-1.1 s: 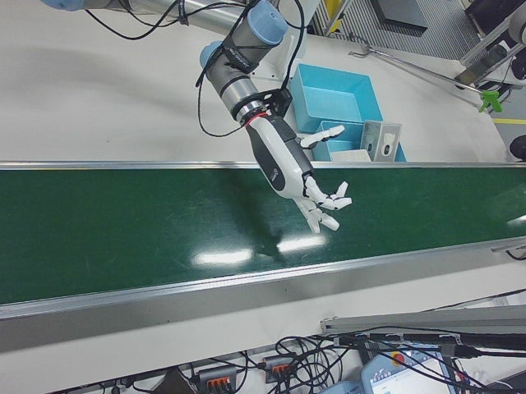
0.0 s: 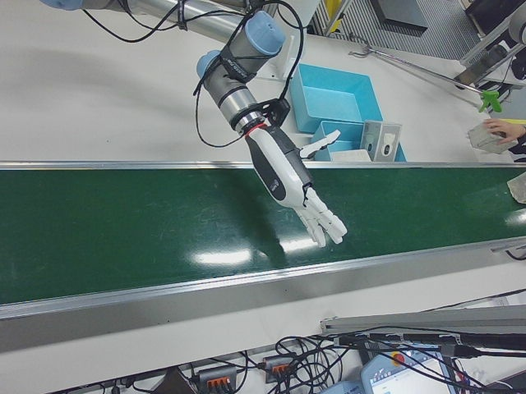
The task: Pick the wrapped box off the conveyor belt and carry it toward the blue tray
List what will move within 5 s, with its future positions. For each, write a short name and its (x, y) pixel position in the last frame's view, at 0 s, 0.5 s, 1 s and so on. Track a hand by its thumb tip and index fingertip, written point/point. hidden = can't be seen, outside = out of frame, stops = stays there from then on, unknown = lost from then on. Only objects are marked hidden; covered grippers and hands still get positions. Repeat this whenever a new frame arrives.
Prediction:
tall plastic-wrapped white box: (521, 187) (518, 186) (512, 184) (507, 182) (500, 181) (492, 181) (484, 181) (474, 181) (461, 182) (447, 182) (433, 183)
small wrapped white box: (491, 138) (511, 134) (512, 135) (514, 137) (515, 138) (516, 139) (517, 139) (515, 140) (507, 141) (499, 142) (495, 143)
white five-fingered robot hand: (339, 132)/(345, 232) (340, 131)/(348, 230) (342, 130)/(352, 226) (343, 128)/(357, 223) (344, 127)/(360, 221) (345, 127)/(360, 220) (345, 127)/(361, 220) stops
human hand: (499, 143)/(488, 130) outside outside outside outside outside outside outside outside (508, 149)/(500, 140) (508, 149)/(500, 140)

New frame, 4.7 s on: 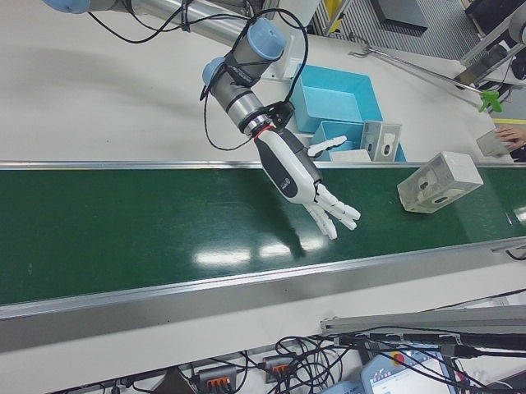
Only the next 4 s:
tall plastic-wrapped white box: (440, 182) (426, 183) (411, 183) (395, 183) (378, 183) (363, 182) (359, 174) (372, 154) (384, 134)
white five-fingered robot hand: (345, 138)/(359, 216) (343, 136)/(358, 216) (342, 136)/(357, 217) (342, 137)/(356, 219) (341, 138)/(355, 220) (342, 140)/(356, 218) (348, 134)/(361, 208) (360, 109)/(372, 183) (373, 85)/(383, 158)

